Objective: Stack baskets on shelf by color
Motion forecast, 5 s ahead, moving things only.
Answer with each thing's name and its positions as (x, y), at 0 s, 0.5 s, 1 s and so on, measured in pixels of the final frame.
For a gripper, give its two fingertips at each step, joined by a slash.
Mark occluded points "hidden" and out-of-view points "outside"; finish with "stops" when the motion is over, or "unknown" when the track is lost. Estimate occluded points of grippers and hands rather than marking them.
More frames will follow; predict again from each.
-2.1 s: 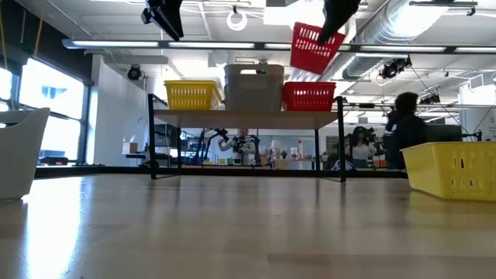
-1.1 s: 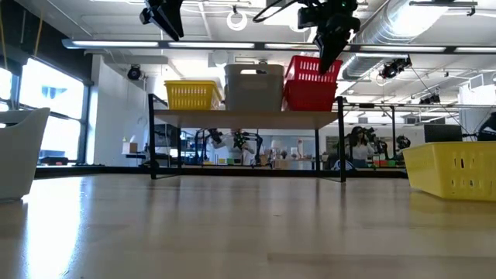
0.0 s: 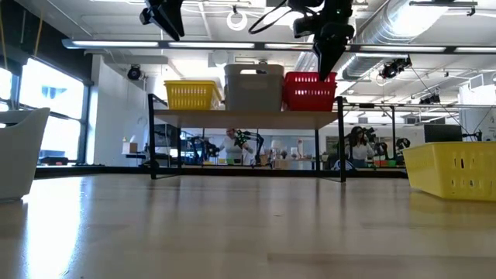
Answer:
left gripper: (177, 41)/(183, 36) (171, 34)/(176, 30) (165, 26)/(169, 24) (159, 11)/(163, 9) outside outside outside outside outside outside outside
right gripper: (322, 81)/(320, 77) (326, 69)/(323, 64) (330, 57)/(325, 51) (333, 42)/(328, 35) (337, 32)/(332, 25) (338, 30)/(334, 25) stops

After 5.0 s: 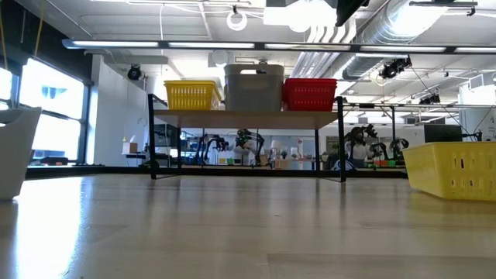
gray plastic bin with handles: (11, 152) (32, 124) (104, 32) (190, 13) (229, 15) (234, 13) (238, 23) (244, 33) (247, 42) (248, 51) (249, 54)
left gripper: outside outside outside outside outside outside (236, 23)/(240, 20) (241, 31)/(244, 27) (244, 41)/(247, 37) (244, 51)/(247, 47) (245, 54)/(248, 51)
right gripper: (339, 29)/(336, 25) (340, 27)/(337, 24) (343, 21)/(340, 18) (343, 20)/(339, 18) (342, 21)/(338, 19) (339, 24)/(333, 19) (337, 25)/(328, 18) stops

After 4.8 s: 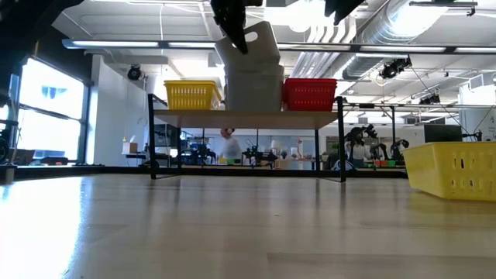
gray plastic bin with handles: (249, 53) (249, 56) (249, 60) (251, 67) stops
left gripper: (245, 54)/(248, 50) (244, 55)/(247, 51) (244, 55)/(247, 51) (245, 52)/(248, 49) (241, 43)/(244, 40) (236, 34)/(239, 32) outside outside outside outside outside
right gripper: (336, 26)/(325, 17) (336, 26)/(325, 17) (336, 26)/(325, 17) (336, 26)/(325, 17) (327, 27)/(317, 18) (314, 28)/(305, 19) outside outside outside (258, 36)/(255, 33) (260, 48)/(257, 45)

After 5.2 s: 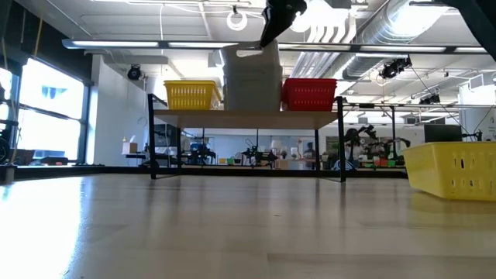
gray plastic bin with handles: (251, 70) (251, 71) (253, 81) stops
left gripper: outside outside outside outside (191, 9)/(195, 6) (184, 20)/(189, 18) stops
right gripper: (263, 48)/(260, 45) (263, 49)/(260, 46) (268, 48)/(265, 45) (292, 39)/(289, 37) (331, 42)/(328, 38) (393, 60)/(389, 56) outside outside outside outside outside

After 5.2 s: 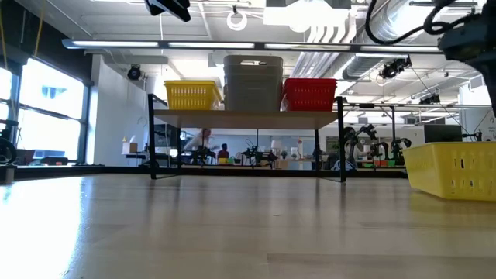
yellow plastic basket: (456, 170) (456, 170) (387, 136) (317, 102) (247, 67) (228, 53) (209, 40) (204, 38) (199, 36) (195, 35) (191, 48)
left gripper: (186, 22)/(191, 19) (186, 22)/(191, 19) outside outside outside outside (181, 24)/(187, 21) (176, 27)/(183, 23) (172, 29)/(178, 24) (169, 31)/(175, 26) (162, 29)/(169, 23)
right gripper: outside outside outside outside (284, 60)/(276, 57) (266, 46)/(258, 43) (247, 33)/(239, 30) (243, 31)/(235, 29) (239, 30)/(231, 27) (236, 29)/(226, 26) (238, 30)/(225, 20)

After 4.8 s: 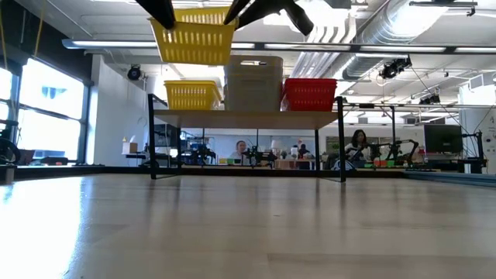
yellow plastic basket: (195, 36) (185, 67) (184, 42) (179, 24) (182, 35) (190, 50) (196, 66) (195, 78) (196, 84) (195, 93) (195, 93)
left gripper: (169, 30)/(175, 26) (152, 26)/(159, 20) outside outside (162, 19)/(167, 15) (171, 30)/(175, 27) (178, 49)/(182, 45) (178, 63)/(182, 59) (180, 70)/(184, 66) (181, 64)/(187, 59) (153, 39)/(156, 30)
right gripper: (235, 29)/(225, 25) (243, 32)/(226, 14) outside outside outside outside outside outside outside outside outside

